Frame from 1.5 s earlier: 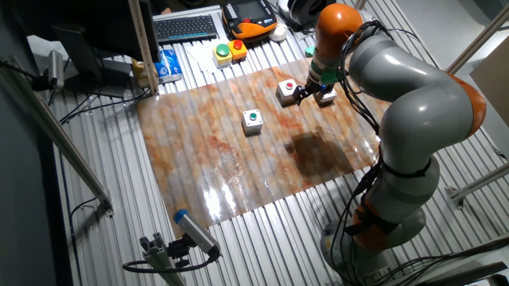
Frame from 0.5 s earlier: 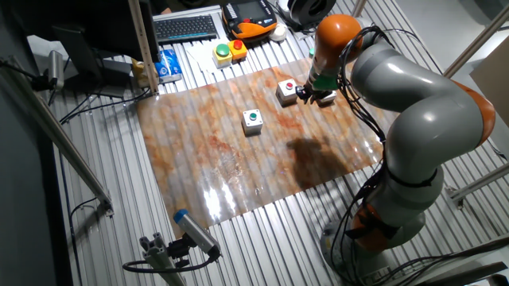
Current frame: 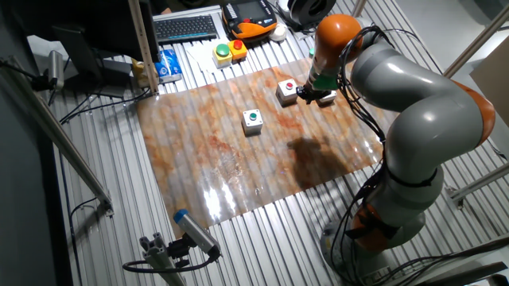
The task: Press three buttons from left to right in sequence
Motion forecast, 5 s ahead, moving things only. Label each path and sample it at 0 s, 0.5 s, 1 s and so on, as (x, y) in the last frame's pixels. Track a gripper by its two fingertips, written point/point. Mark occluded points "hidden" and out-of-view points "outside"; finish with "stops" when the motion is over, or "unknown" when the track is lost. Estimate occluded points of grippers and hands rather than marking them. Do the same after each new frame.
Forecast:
gripper: (307, 102)/(307, 102) (307, 102)/(307, 102) (312, 104)/(312, 104) (323, 109)/(323, 109) (333, 112)/(333, 112) stops

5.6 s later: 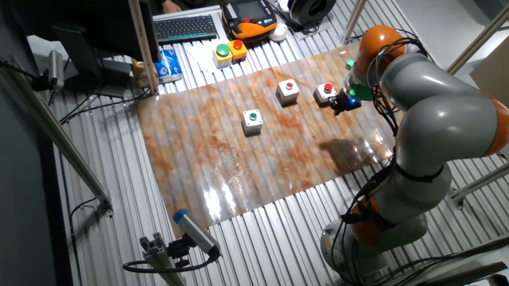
gripper: (334, 113)/(334, 113) (334, 113)/(334, 113) (334, 113)/(334, 113) (336, 112)/(336, 112) (340, 108)/(340, 108) (341, 99)/(341, 99) (340, 92)/(340, 92) stops

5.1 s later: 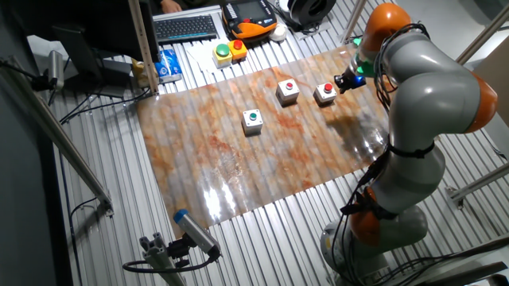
gripper: (339, 91)/(339, 91) (340, 90)/(340, 90) (340, 85)/(340, 85) (340, 81)/(340, 81) (339, 78)/(339, 78) (335, 77)/(335, 77) (333, 78)/(333, 78) (330, 79)/(330, 79) (329, 80)/(329, 80) stops

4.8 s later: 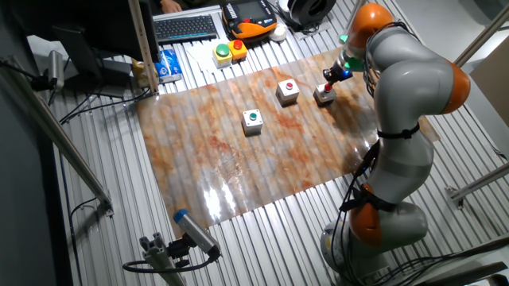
gripper: (328, 84)/(328, 84) (328, 84)/(328, 84) (328, 84)/(328, 84) (328, 85)/(328, 85) (328, 86)/(328, 86) (327, 86)/(327, 86) (326, 87)/(326, 87) (328, 85)/(328, 85) (329, 80)/(329, 80) (320, 78)/(320, 78) (309, 80)/(309, 80)

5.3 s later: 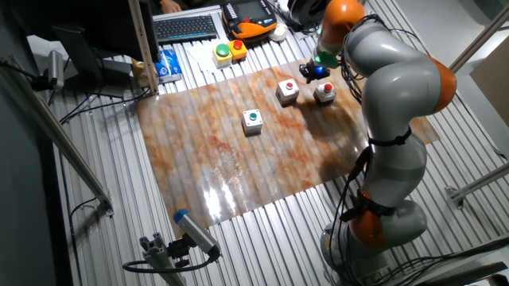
gripper: (306, 82)/(306, 82) (304, 82)/(304, 82) (299, 83)/(299, 83) (295, 85)/(301, 85) (293, 84)/(304, 86) (293, 81)/(304, 83) (291, 82)/(302, 83) stops

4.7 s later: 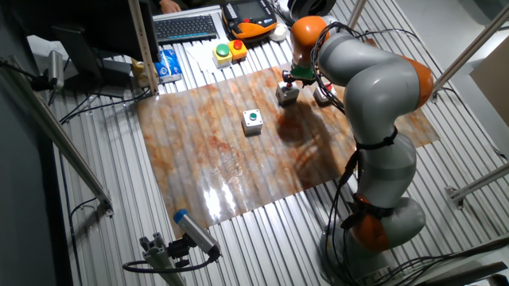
gripper: (290, 85)/(301, 86) (289, 86)/(300, 87) (290, 86)/(301, 87) (290, 84)/(301, 86) (290, 75)/(301, 77) (284, 77)/(295, 80) (284, 81)/(290, 83) (287, 83)/(287, 83) (283, 86)/(288, 87) (281, 91)/(288, 93) (284, 93)/(286, 94)

